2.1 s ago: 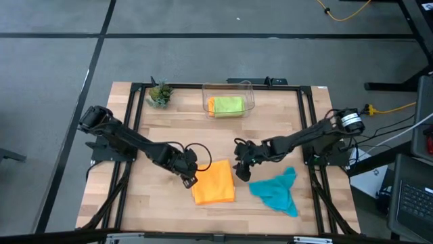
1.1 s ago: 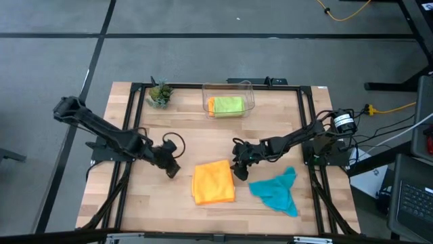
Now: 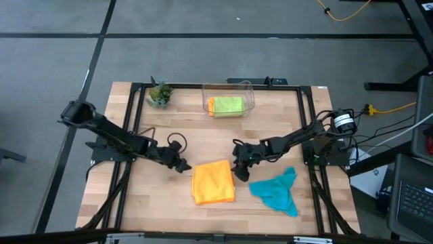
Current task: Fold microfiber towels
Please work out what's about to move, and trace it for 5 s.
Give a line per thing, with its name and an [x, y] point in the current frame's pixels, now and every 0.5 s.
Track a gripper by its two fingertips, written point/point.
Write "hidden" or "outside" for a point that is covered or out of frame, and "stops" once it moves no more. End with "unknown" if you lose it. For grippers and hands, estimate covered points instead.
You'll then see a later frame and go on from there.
orange microfiber towel: [213, 182] [213, 182] [213, 182] [211, 185] [210, 187] [209, 188] [208, 187] [208, 186] [202, 180] [193, 163] [192, 161]
robot's left gripper: [186, 165]/[191, 168] [195, 171]/[200, 175] [195, 171]/[200, 175] [194, 171]/[199, 175] [190, 180]/[195, 184] [190, 178]/[194, 183] [190, 179]/[194, 183] [190, 182]/[190, 183] [185, 172]/[185, 172] [180, 162]/[180, 162] [176, 157]/[176, 157]
robot's right gripper: [231, 171]/[234, 164] [231, 173]/[234, 167] [224, 172]/[227, 167] [218, 173]/[221, 168] [218, 173]/[221, 168] [218, 174]/[221, 168] [212, 173]/[214, 169] [212, 169]/[213, 169] [205, 165]/[205, 165] [201, 150]/[201, 150] [201, 147]/[201, 147]

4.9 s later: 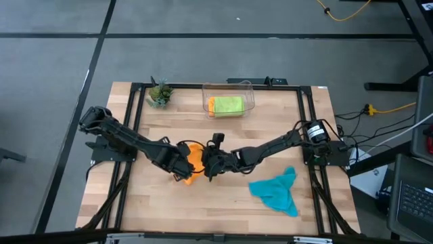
orange microfiber towel: [192, 161] [191, 158] [190, 154] [192, 152] stops
robot's left gripper: [176, 158]/[176, 158] [176, 156]/[176, 156] [172, 141]/[176, 147] [157, 147]/[162, 154] [155, 146]/[160, 152] [169, 138]/[174, 145] [166, 116]/[172, 122] [194, 147]/[193, 154] [192, 155]/[191, 162] [192, 153]/[191, 161] [193, 162]/[193, 169]
robot's right gripper: [201, 148]/[201, 147] [201, 147]/[201, 146] [200, 142]/[203, 134] [239, 139]/[239, 129] [249, 149]/[248, 139] [230, 161]/[229, 152] [215, 164]/[215, 154] [211, 170]/[210, 161] [213, 167]/[212, 158] [212, 160]/[211, 152] [212, 157]/[212, 152]

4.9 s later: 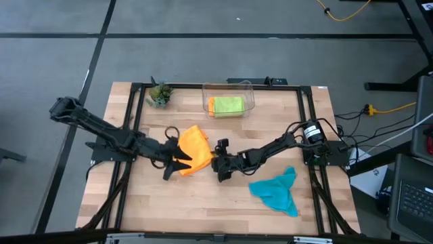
orange microfiber towel: [191, 150] [191, 150] [191, 150] [191, 150] [191, 150] [192, 151] [196, 155] [207, 163] [215, 174] [219, 186] [215, 188]
robot's left gripper: [192, 160]/[192, 167] [195, 172]/[194, 180] [188, 171]/[189, 182] [187, 168]/[188, 181] [185, 167]/[186, 176] [185, 171]/[185, 174] [188, 170]/[188, 170] [192, 157]/[192, 157] [196, 155]/[196, 155] [201, 178]/[201, 178] [203, 175]/[203, 175]
robot's right gripper: [212, 158]/[212, 151] [212, 155]/[212, 154] [213, 156]/[213, 156] [213, 157]/[213, 156] [213, 158]/[213, 158] [213, 158]/[213, 158] [215, 160]/[215, 159] [223, 153]/[223, 153] [236, 164]/[236, 163] [243, 181]/[243, 181] [236, 178]/[236, 177]

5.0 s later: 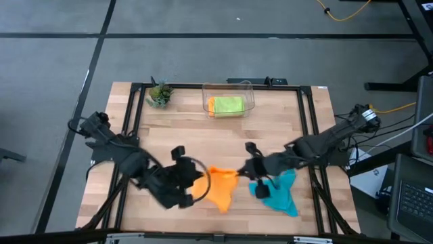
orange microfiber towel: [215, 186] [214, 170] [212, 158] [212, 162] [213, 167] [214, 170] [213, 174] stops
robot's left gripper: [204, 174]/[204, 174] [201, 140]/[201, 140] [195, 133]/[195, 133] [199, 155]/[199, 155] [200, 177]/[200, 177] [200, 185]/[200, 185] [197, 186]/[198, 192] [183, 172]/[185, 181] [165, 148]/[167, 157] [182, 159]/[185, 166] [189, 169]/[192, 176]
robot's right gripper: [235, 176]/[235, 175] [224, 144]/[224, 144] [222, 130]/[222, 130] [226, 153]/[226, 152] [233, 167]/[233, 167] [235, 178]/[235, 178] [238, 188]/[236, 182] [240, 186]/[238, 179] [226, 181]/[224, 174] [208, 184]/[207, 176] [207, 184]/[207, 177]

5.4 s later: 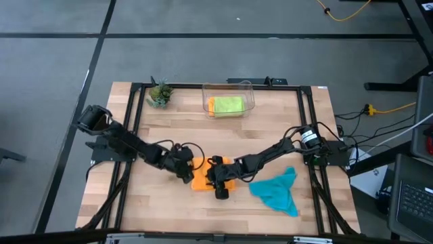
robot's left gripper: [193, 160]/[196, 167] [185, 155]/[188, 161] [201, 153]/[204, 159] [211, 154]/[215, 160] [203, 156]/[206, 162] [193, 158]/[196, 165] [194, 155]/[198, 162] [195, 157]/[199, 162] [184, 165]/[189, 169] [186, 162]/[191, 163] [196, 162]/[201, 164]
robot's right gripper: [207, 184]/[206, 177] [208, 182]/[207, 175] [217, 168]/[218, 161] [216, 163]/[219, 156] [218, 161]/[221, 155] [219, 161]/[221, 155] [215, 159]/[218, 152] [226, 158]/[229, 153] [231, 166]/[233, 162] stops

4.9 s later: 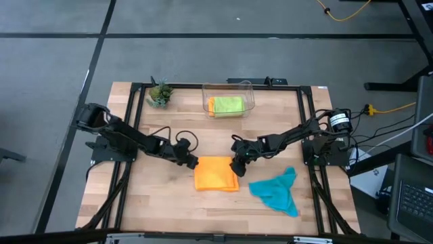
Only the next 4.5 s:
orange microfiber towel: [216, 174] [218, 174] [217, 174] [215, 172] [212, 166] [210, 163] [210, 161] [209, 163] [208, 168] [207, 172]
robot's left gripper: [193, 162]/[197, 164] [199, 165]/[204, 167] [200, 165]/[204, 168] [201, 165]/[201, 165] [201, 155]/[201, 155] [198, 153]/[199, 155] [195, 145]/[199, 151] [193, 146]/[197, 151] [193, 157]/[196, 162] [191, 160]/[194, 166]
robot's right gripper: [230, 165]/[233, 160] [230, 164]/[232, 159] [228, 167]/[230, 163] [229, 163]/[229, 163] [224, 158]/[224, 157] [224, 156]/[225, 152] [223, 156]/[225, 149] [223, 151]/[226, 143] [225, 149]/[228, 143] [225, 185]/[225, 179]

